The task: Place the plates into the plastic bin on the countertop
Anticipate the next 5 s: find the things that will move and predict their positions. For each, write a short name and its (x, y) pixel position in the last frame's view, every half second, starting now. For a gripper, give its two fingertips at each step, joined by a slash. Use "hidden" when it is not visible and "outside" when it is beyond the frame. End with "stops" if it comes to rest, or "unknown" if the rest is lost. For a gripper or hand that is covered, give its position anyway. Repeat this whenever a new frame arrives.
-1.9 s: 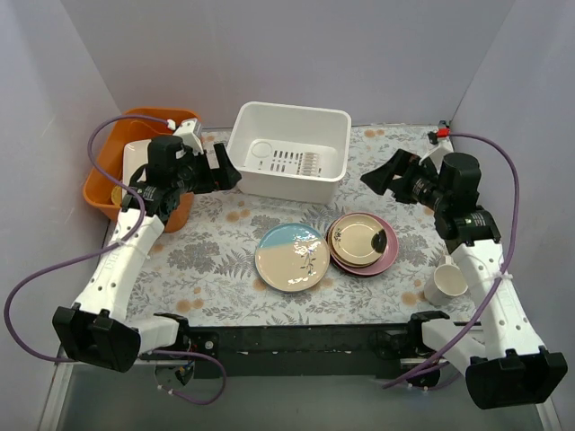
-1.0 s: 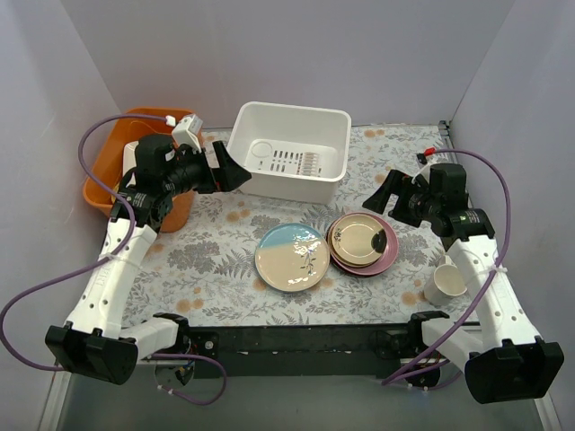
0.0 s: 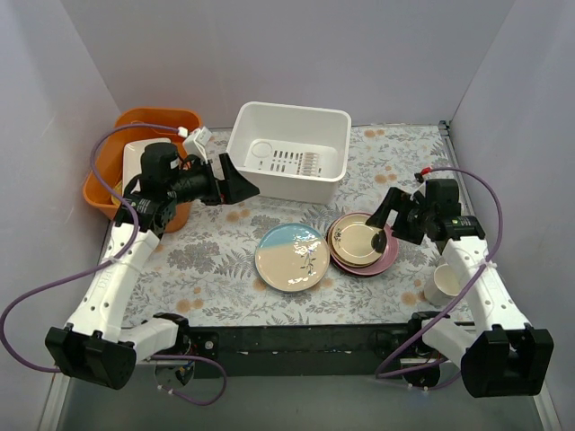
robot's left gripper: (237, 191)/(259, 189) (255, 203)/(280, 203) (262, 216)/(289, 216) (272, 230)/(302, 231) (277, 234)/(307, 235) (280, 236)/(310, 237) (282, 238)/(312, 240) (283, 240)/(313, 241) (271, 239)/(303, 238) (254, 250)/(285, 245) (245, 261)/(275, 252)
robot's right gripper: (368, 222)/(391, 233) (370, 229)/(393, 240) (368, 242)/(391, 254) (366, 245)/(388, 256) (362, 247)/(383, 257) (359, 244)/(376, 255) (362, 243)/(374, 251) (361, 244)/(377, 253) (370, 242)/(392, 252) (371, 221)/(393, 230) (348, 231)/(367, 236)

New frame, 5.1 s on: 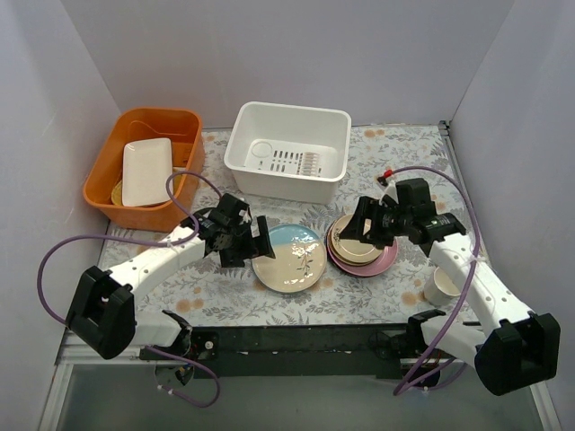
blue and cream plate: (289, 259) (289, 259) (289, 259) (289, 259) (288, 259) (281, 273) (285, 274) (286, 273) (291, 271) (295, 273) (298, 274)
robot's left gripper: (244, 264)/(274, 256) (243, 269)/(273, 260) (244, 269)/(273, 260) (246, 267)/(275, 258) (246, 268)/(275, 258) (245, 269)/(274, 260) (244, 267)/(272, 257) (243, 273)/(271, 263) (249, 276)/(275, 265) (253, 280)/(276, 269) (264, 284)/(278, 277)
robot's right gripper: (340, 235)/(359, 239) (324, 247)/(339, 249) (322, 265)/(336, 267) (316, 275)/(326, 276) (318, 275)/(324, 276) (318, 273)/(318, 273) (323, 272)/(323, 272) (322, 269)/(322, 269) (328, 261)/(328, 261) (332, 266)/(332, 266) (334, 270)/(334, 270)

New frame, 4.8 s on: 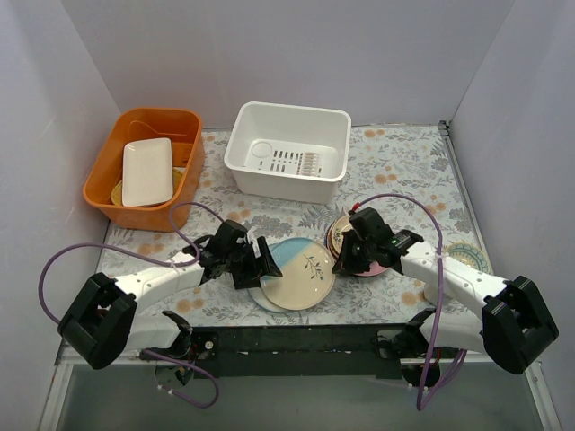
blue and cream plate: (297, 274) (300, 273) (301, 275) (302, 275) (303, 275) (303, 275) (301, 274) (299, 260) (304, 235) (305, 206) (302, 168)
robot's left gripper: (260, 283)/(281, 274) (266, 283)/(274, 279) (267, 281)/(274, 277) (271, 282)/(278, 278) (278, 276)/(282, 274) (281, 277)/(283, 276) (279, 274)/(282, 273) (278, 261)/(281, 260) (280, 237)/(283, 236) (286, 216)/(290, 215) (282, 163)/(285, 161)
robot's right gripper: (334, 270)/(334, 270) (335, 271)/(335, 271) (336, 277)/(336, 277) (337, 279)/(337, 279) (335, 280)/(335, 280) (322, 278)/(338, 280) (317, 271)/(337, 274) (320, 259)/(341, 260) (324, 248)/(345, 249) (329, 243)/(352, 244) (331, 244)/(353, 244)

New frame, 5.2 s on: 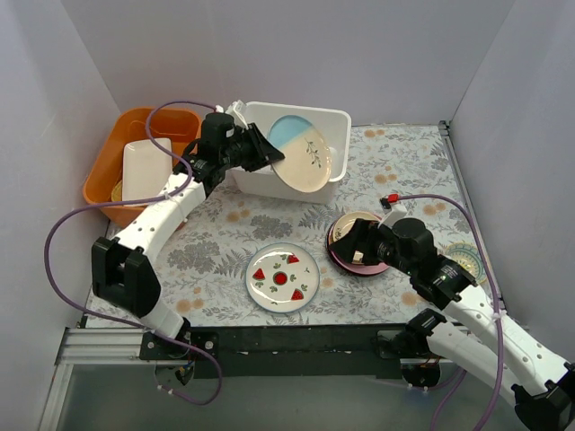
blue and cream plate: (300, 154) (298, 137) (301, 143) (302, 152) (300, 157) (298, 161) (296, 164) stops
robot's left gripper: (279, 156)/(283, 154) (279, 137)/(282, 135) (283, 143)/(286, 141) (286, 153)/(289, 151) (281, 157)/(289, 150) (275, 164)/(288, 153) (266, 173)/(289, 158) (263, 163)/(288, 152) (267, 141)/(294, 134) (256, 139)/(285, 131) (239, 193)/(267, 182)
robot's right gripper: (330, 245)/(353, 245) (329, 247)/(353, 247) (328, 250)/(352, 249) (328, 253)/(352, 252) (327, 255)/(351, 254) (327, 256)/(351, 255) (327, 256)/(351, 256) (326, 255)/(350, 254) (325, 255)/(349, 255) (321, 257)/(344, 255) (315, 262)/(336, 260)

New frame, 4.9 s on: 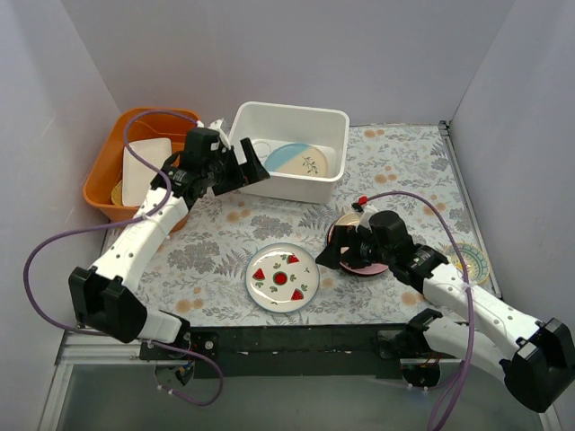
robot's left gripper: (240, 185)/(269, 175) (233, 236)/(259, 223) (229, 259)/(254, 244) (228, 280)/(251, 263) (232, 287)/(254, 269) (239, 296)/(257, 282) (242, 295)/(256, 284) (243, 288)/(256, 278) (257, 284)/(266, 278) (260, 284)/(263, 282) (262, 283)/(266, 281)
robot's right gripper: (316, 259)/(338, 257) (311, 274)/(327, 272) (312, 282)/(328, 280) (315, 281)/(320, 281) (311, 278)/(312, 278) (308, 277)/(309, 277) (307, 277)/(308, 277) (307, 278)/(308, 278) (308, 279)/(309, 279) (308, 279)/(309, 279) (292, 281)/(313, 277)

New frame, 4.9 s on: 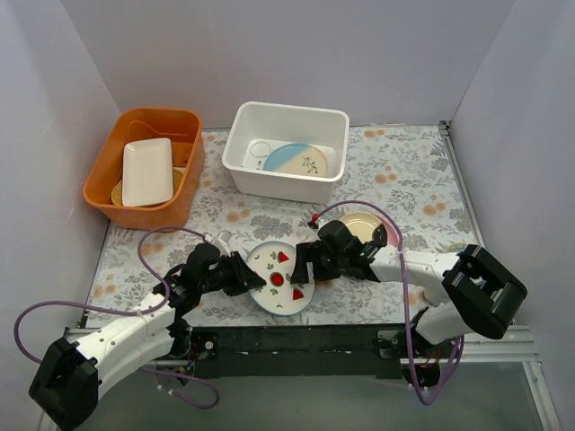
white watermelon-pattern plate: (280, 278) (278, 277) (276, 275) (286, 243) (298, 215) (309, 180) (297, 144) (299, 141) (297, 140) (297, 147) (295, 153)
robot's left gripper: (262, 283)/(266, 281) (260, 283)/(263, 281) (258, 280)/(261, 278) (268, 248)/(271, 247) (279, 219)/(283, 217) (291, 183)/(295, 182) (279, 149)/(283, 148) (282, 146)/(285, 144) (281, 146)/(284, 144) (281, 153)/(285, 150) (276, 160)/(284, 155)
robot's right gripper: (292, 281)/(312, 277) (297, 284)/(319, 280) (303, 262)/(324, 256) (312, 257)/(335, 252) (314, 255)/(337, 250) (314, 256)/(337, 250) (313, 258)/(336, 252) (312, 260)/(336, 254) stops

